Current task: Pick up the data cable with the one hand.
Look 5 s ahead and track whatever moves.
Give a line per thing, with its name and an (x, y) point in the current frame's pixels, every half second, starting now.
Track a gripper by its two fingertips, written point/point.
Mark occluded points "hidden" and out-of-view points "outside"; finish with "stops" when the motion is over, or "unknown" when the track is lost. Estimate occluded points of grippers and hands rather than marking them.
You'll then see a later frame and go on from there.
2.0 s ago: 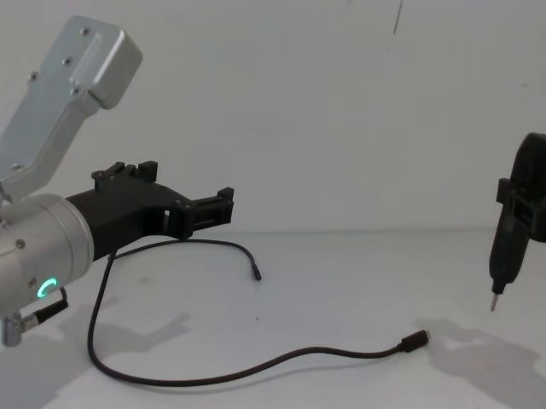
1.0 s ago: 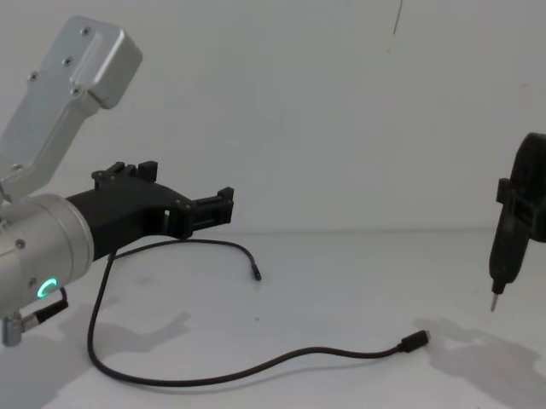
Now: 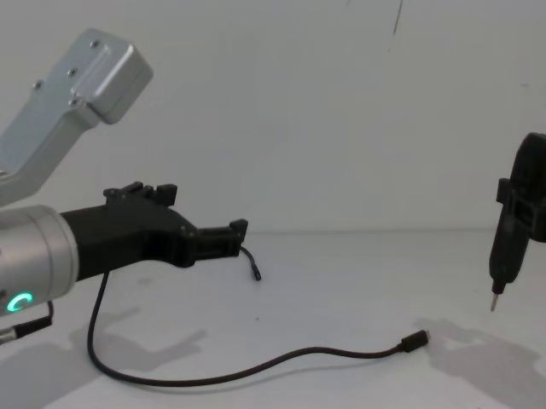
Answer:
black data cable: (224, 325) (224, 325) (224, 325) (224, 325) (224, 325) (224, 325) (222, 323) (220, 321) (216, 318) (210, 313) (203, 300)
black voltage tester pen: (520, 214) (520, 214) (520, 214) (520, 214) (520, 214) (520, 214) (520, 214) (520, 214) (520, 214) (515, 205) (488, 159)
robot's left gripper: (173, 191)/(241, 226) (187, 223)/(239, 272) (227, 254)/(268, 307) (255, 272)/(294, 325) (271, 286)/(309, 339) (278, 299)/(317, 351) (285, 309)/(324, 362) (292, 319)/(323, 360) (299, 332)/(311, 347) (300, 336)/(303, 340) (285, 301)/(288, 304)
robot's right gripper: (506, 191)/(527, 188) (506, 191)/(527, 188) (506, 191)/(527, 187) (506, 191)/(527, 188) (506, 191)/(527, 188) (506, 191)/(527, 188) (506, 191)/(527, 188) (506, 191)/(527, 188) (506, 191)/(527, 188) (506, 189)/(526, 186) (473, 130)/(493, 126)

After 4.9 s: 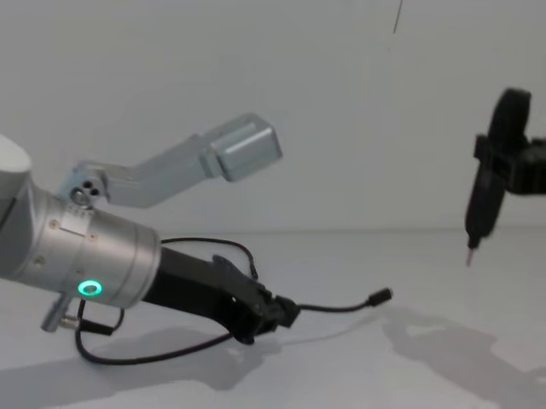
black data cable: (205, 303) (195, 286) (188, 274) (186, 271) stops
black voltage tester pen: (497, 168) (454, 123) (419, 95) (401, 100) (396, 111) (390, 122) (393, 129) (402, 135) (409, 141) (409, 141) (403, 140)
robot's left gripper: (290, 311)/(293, 315) (269, 271)/(272, 274) (263, 257)/(265, 261) (260, 253)/(263, 257) stops
robot's right gripper: (483, 148)/(504, 144) (437, 88)/(456, 85) (403, 71)/(422, 68) (384, 78)/(402, 77) (378, 91)/(395, 91) (374, 100)/(391, 100) (381, 108)/(398, 108) (391, 114)/(408, 115) (399, 121)/(416, 122) (398, 120)/(415, 121) (392, 118)/(408, 118)

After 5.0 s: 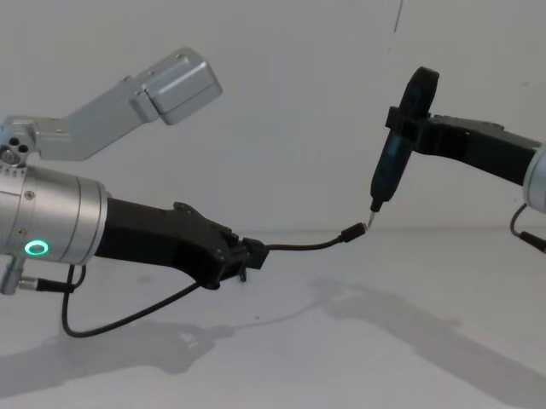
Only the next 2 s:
black voltage tester pen: (403, 140) (398, 144) (394, 145) stops
robot's right gripper: (392, 118)/(408, 118) (386, 123)/(403, 124) (382, 124)/(398, 125) (380, 124)/(396, 124) unknown

